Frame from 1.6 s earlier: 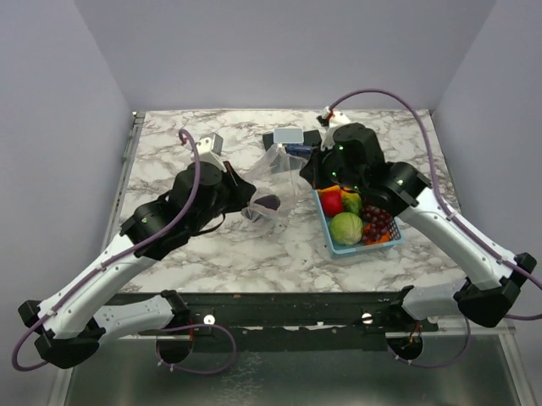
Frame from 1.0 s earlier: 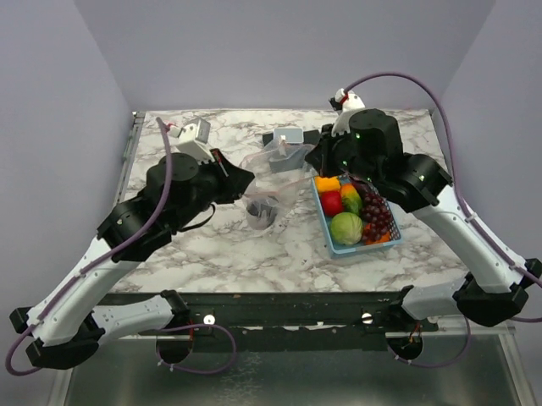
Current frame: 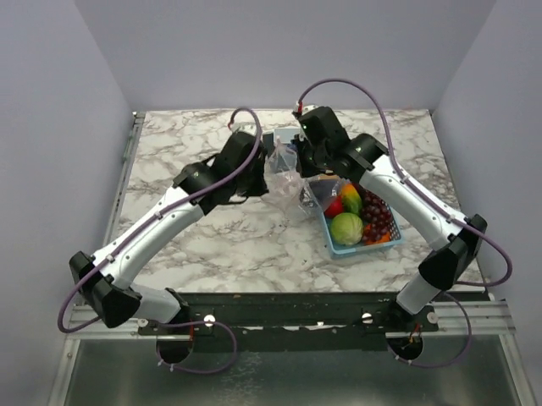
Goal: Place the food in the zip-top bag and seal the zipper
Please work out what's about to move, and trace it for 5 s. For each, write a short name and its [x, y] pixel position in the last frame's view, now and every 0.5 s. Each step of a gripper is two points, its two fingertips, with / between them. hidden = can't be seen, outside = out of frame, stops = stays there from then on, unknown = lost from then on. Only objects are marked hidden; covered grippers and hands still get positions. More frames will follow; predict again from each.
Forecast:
clear zip-top bag: [292, 179] [276, 183] [266, 189] [264, 195] [261, 195] stops
dark purple eggplant: [318, 194] [273, 203] [249, 215] [254, 225] stops
green cabbage: [346, 228] [346, 228] [346, 228] [346, 228] [346, 228] [346, 228] [346, 228] [345, 229] [345, 229] [348, 225] [342, 201]
robot's left gripper: [265, 185]/[265, 185] [256, 162]/[256, 162] [254, 171]/[254, 171] [248, 185]/[248, 185] stops
robot's right gripper: [299, 166]/[299, 166] [314, 153]/[314, 153] [303, 173]/[303, 173] [288, 172]/[304, 168] [321, 161]/[349, 157] [334, 207]/[366, 204] [337, 220]/[367, 221] [336, 218]/[365, 221] [336, 223]/[357, 225] [350, 224]/[352, 225] [354, 191]/[360, 191]

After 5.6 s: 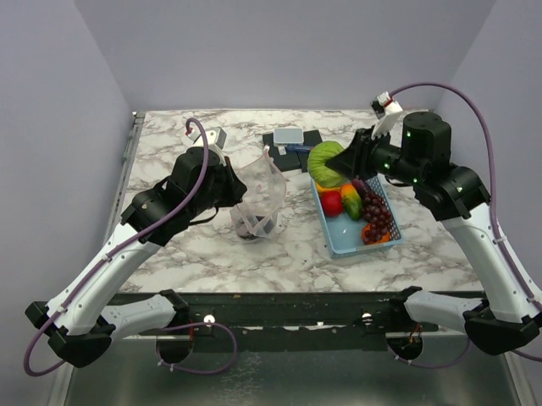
clear zip-top bag: [257, 196] [258, 197] [260, 199] [261, 202] [261, 203] stops
dark purple eggplant: [254, 227] [256, 228] [258, 229] [256, 231] [256, 233] [258, 240] [259, 245] stops
green cabbage: [328, 164] [292, 173] [267, 178] [265, 189] [266, 198] [262, 206] [258, 213] stops
robot's left gripper: [245, 187]/[245, 187] [246, 188]/[246, 188] [248, 189]/[248, 189] [255, 189]/[255, 189] stops
robot's right gripper: [329, 161]/[336, 159] [278, 173]/[284, 168] [267, 177]/[274, 172] [264, 187]/[272, 182] [255, 189]/[283, 175] [258, 180]/[287, 168] [289, 169]/[322, 159] [324, 198]/[358, 192] [357, 207]/[389, 211] [368, 213]/[396, 220] [373, 212]/[382, 215]

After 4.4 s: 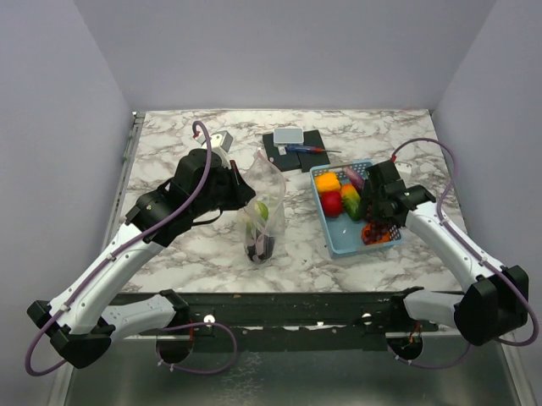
bunch of red grapes: [375, 217] [373, 209] [370, 202] [366, 187] [352, 168] [328, 160] [290, 166] [262, 174] [259, 181] [264, 190] [266, 208]
robot's right gripper: [368, 212]/[398, 219] [371, 212]/[387, 217] [376, 212]/[377, 213] [377, 184]/[379, 184] [362, 163]/[364, 163] [343, 153]/[344, 152] [297, 162]/[298, 162] [266, 169]/[267, 169] [267, 182]/[269, 181] [268, 193]/[270, 192] [269, 213]/[271, 212]

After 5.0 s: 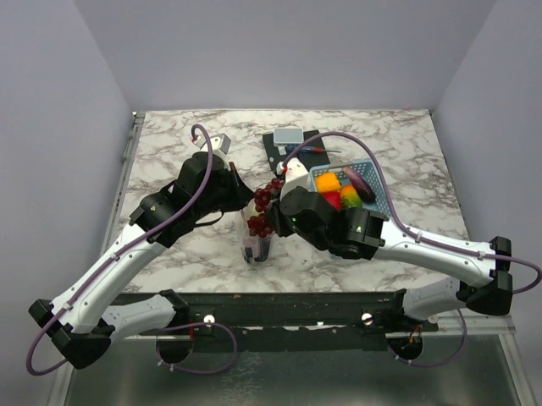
clear zip-top bag: [258, 214] [257, 215] [256, 216] [256, 216] [259, 216] [260, 217] [261, 217] [266, 207] [261, 212] [258, 216] [258, 214]
green cabbage: [255, 220] [253, 222] [252, 223] [253, 224] [253, 225] [254, 226] [254, 226] [261, 221] [252, 226] [246, 228] [246, 228]
bunch of red grapes: [266, 208] [259, 211] [253, 213] [255, 214] [264, 213] [266, 213] [269, 213] [270, 207] [262, 209] stops
robot's left gripper: [253, 193]/[253, 193] [254, 192]/[254, 192] [251, 196]/[251, 196] [250, 197]/[250, 197] [253, 199]/[253, 199] [258, 196]/[258, 196] [259, 196]/[259, 196] [254, 194]/[254, 194] [241, 181]/[241, 181] [245, 208]/[245, 208] [246, 199]/[246, 199]
robot's right gripper: [269, 213]/[271, 212] [271, 214]/[273, 213] [254, 202]/[256, 201] [258, 198]/[263, 195] [253, 194]/[274, 185] [277, 180]/[303, 172] [277, 201]/[299, 197] [287, 188]/[287, 188] [290, 170]/[290, 170] [292, 192]/[292, 192] [282, 182]/[299, 178]

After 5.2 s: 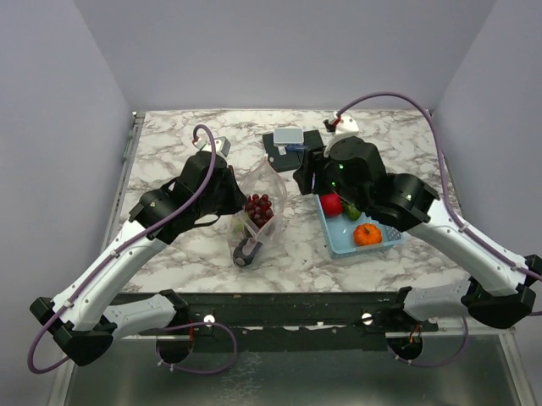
red apple: [331, 203] [331, 203] [331, 203] [331, 203] [332, 204] [335, 205] [336, 200] [334, 179] [308, 164] [278, 175] [254, 188]
robot's right gripper: [296, 173]/[316, 169] [335, 175]/[359, 175] [330, 187]/[353, 189] [326, 188]/[349, 191] [323, 194]/[346, 197] [326, 201]/[343, 203] [330, 196]/[345, 198] [331, 169]/[346, 170] [296, 165]/[310, 158] [270, 178]/[281, 166] [248, 192]/[259, 180]

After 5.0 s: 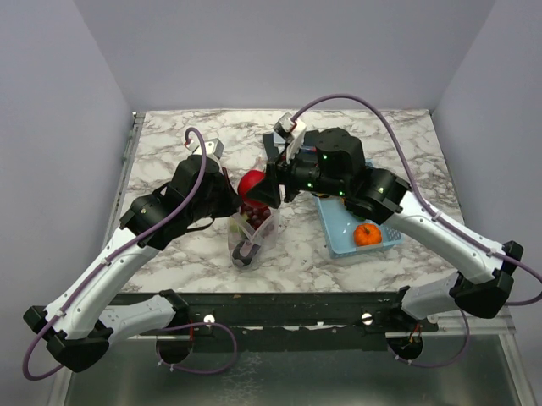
dark purple eggplant: [246, 252] [245, 253] [245, 253] [244, 254] [242, 256] [239, 261] stops
red apple: [254, 188] [254, 201] [255, 212] [254, 227] [253, 233] [249, 245] stops
robot's right gripper: [248, 192]/[259, 180] [247, 205]/[259, 193] [243, 217]/[259, 200] [249, 207]/[269, 187] [294, 176]/[323, 166] [331, 191]/[360, 189] [350, 215]/[372, 216] [358, 221]/[372, 222] [362, 223]/[371, 223] [365, 225]/[367, 225] [366, 219]/[366, 219]

